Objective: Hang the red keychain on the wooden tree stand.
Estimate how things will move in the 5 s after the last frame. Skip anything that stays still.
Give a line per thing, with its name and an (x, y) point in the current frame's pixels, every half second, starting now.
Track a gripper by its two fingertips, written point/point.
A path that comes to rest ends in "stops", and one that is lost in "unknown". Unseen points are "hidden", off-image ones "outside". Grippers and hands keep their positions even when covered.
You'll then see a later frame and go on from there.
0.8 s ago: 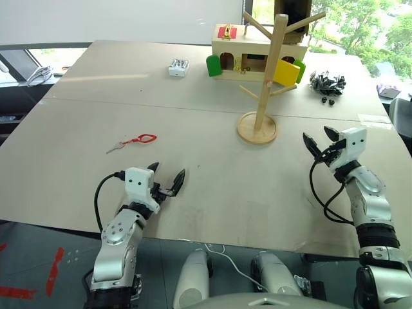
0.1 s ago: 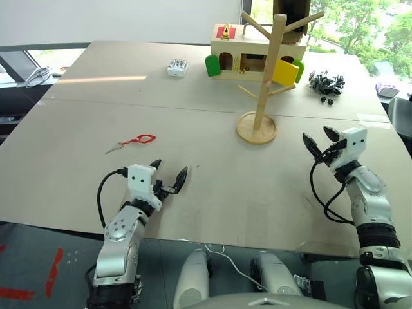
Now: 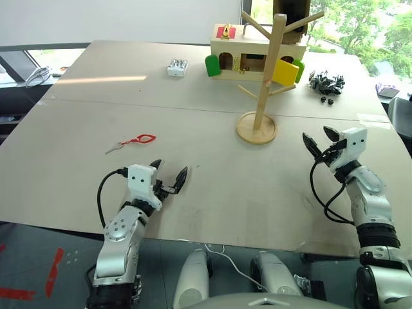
red keychain with key: (135, 141) (135, 141) (135, 141) (135, 141) (135, 141) (137, 140) (139, 140) (142, 138) (168, 125) (221, 104) (260, 93)
left gripper: (161, 160)/(187, 166) (142, 140)/(167, 149) (128, 131)/(151, 141) (124, 136)/(146, 147) (124, 136)/(145, 148) (129, 135)/(150, 145) (133, 135)/(151, 143) (139, 136)/(150, 141) (166, 129)/(169, 131) (217, 110)/(220, 111) (256, 99)/(259, 101)
right gripper: (303, 133)/(323, 126) (290, 167)/(303, 150) (283, 188)/(291, 164) (283, 186)/(292, 163) (282, 181)/(292, 159) (282, 178)/(293, 156) (283, 176)/(294, 155) (284, 174)/(295, 153) (302, 156)/(314, 135) (337, 119)/(351, 95) (352, 100)/(366, 76)

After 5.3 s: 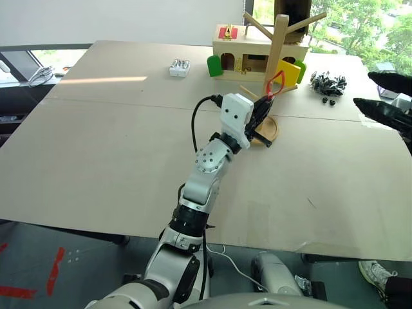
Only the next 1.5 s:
red keychain with key: (274, 89) (268, 92) (268, 96) (265, 99)
left gripper: (270, 96)/(274, 97) (265, 98)/(268, 99) (261, 96)/(274, 101) (223, 108)/(246, 114)
right gripper: (353, 99)/(368, 74) (356, 99)/(371, 74) (356, 99)/(371, 74) (344, 104)/(363, 88)

